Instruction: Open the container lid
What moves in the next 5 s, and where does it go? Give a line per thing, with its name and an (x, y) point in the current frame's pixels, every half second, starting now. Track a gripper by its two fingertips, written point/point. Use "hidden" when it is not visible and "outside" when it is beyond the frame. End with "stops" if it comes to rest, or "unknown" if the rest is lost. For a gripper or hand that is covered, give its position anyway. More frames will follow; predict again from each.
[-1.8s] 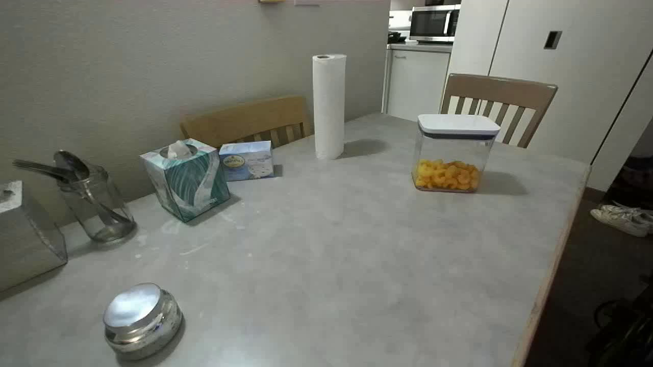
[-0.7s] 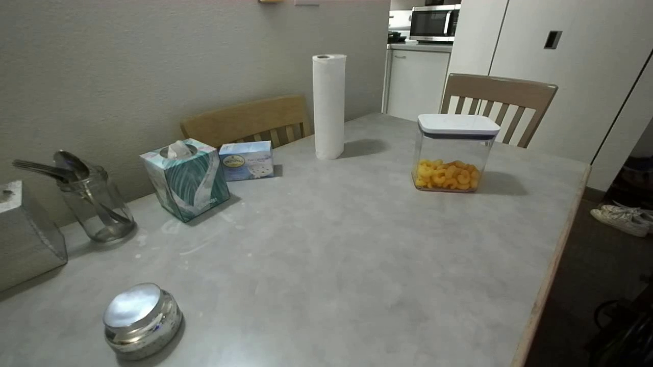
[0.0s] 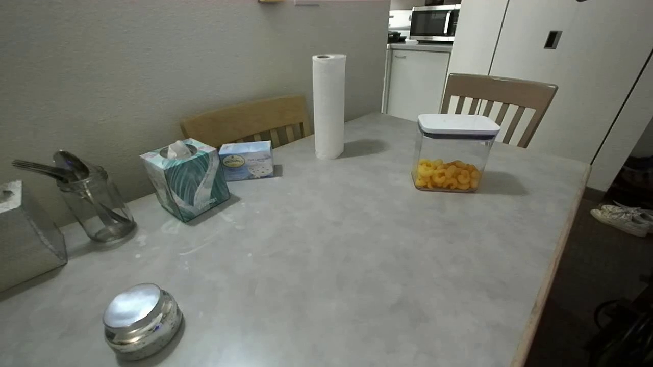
gripper: outside (643, 75)/outside (561, 59)/(579, 71) (540, 63)/(555, 74) (498, 72)/(506, 84) (451, 87)/(453, 96) (443, 90)/(445, 97) (439, 97)/(441, 101) (445, 103)/(446, 104) (454, 108)/(454, 108) (467, 117)/(467, 117)

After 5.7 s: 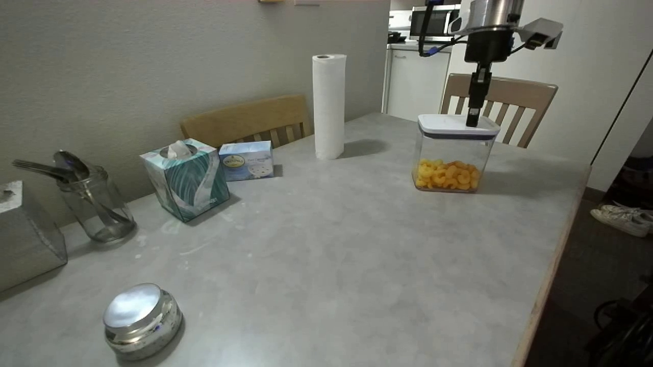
gripper: (471, 126)/(471, 126) (461, 117)/(461, 117) (457, 122)/(456, 122) (455, 122)/(455, 122) (449, 103)/(449, 103) (449, 106)/(449, 108) (454, 110)/(467, 113) (455, 111)/(475, 113) (446, 104)/(466, 108) (433, 114)/(450, 123) (429, 113)/(441, 119)

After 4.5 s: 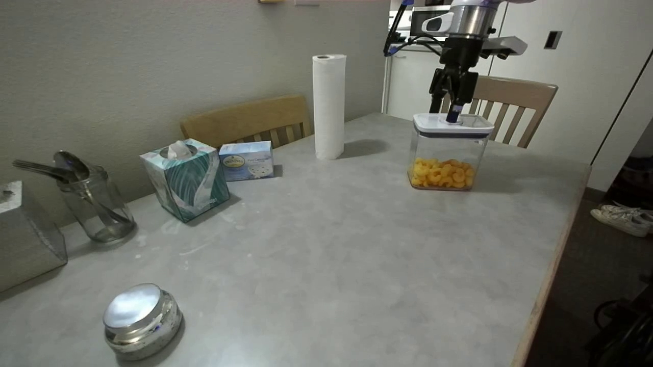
white container lid: (453, 125) (453, 125) (454, 124) (454, 124) (454, 124) (454, 124) (455, 125) (455, 125) (451, 102) (420, 106) (392, 124)
gripper: (434, 114)/(451, 122) (429, 113)/(441, 120) (429, 104)/(445, 115) (431, 100)/(445, 112) (437, 94)/(448, 105) (443, 107)/(452, 118) (448, 115)/(453, 122) (448, 116)/(453, 122) (447, 94)/(450, 100) (423, 81)/(419, 86) (387, 111)/(381, 117)

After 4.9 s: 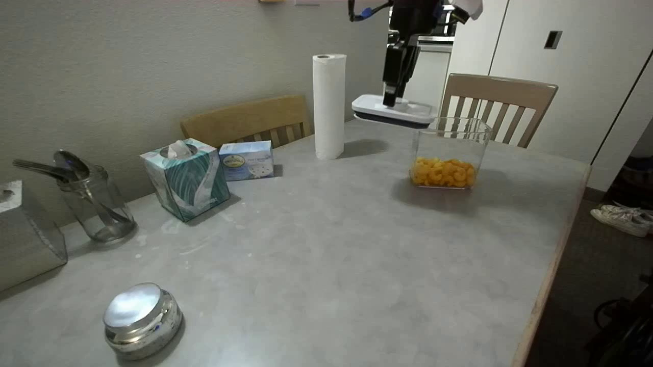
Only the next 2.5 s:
white container lid: (394, 112) (386, 158) (378, 198) stops
gripper: (395, 100)/(389, 105) (385, 153)/(378, 160) (378, 186)/(371, 195) (377, 178)/(369, 191) (375, 134)/(372, 142) (384, 93)/(389, 88)

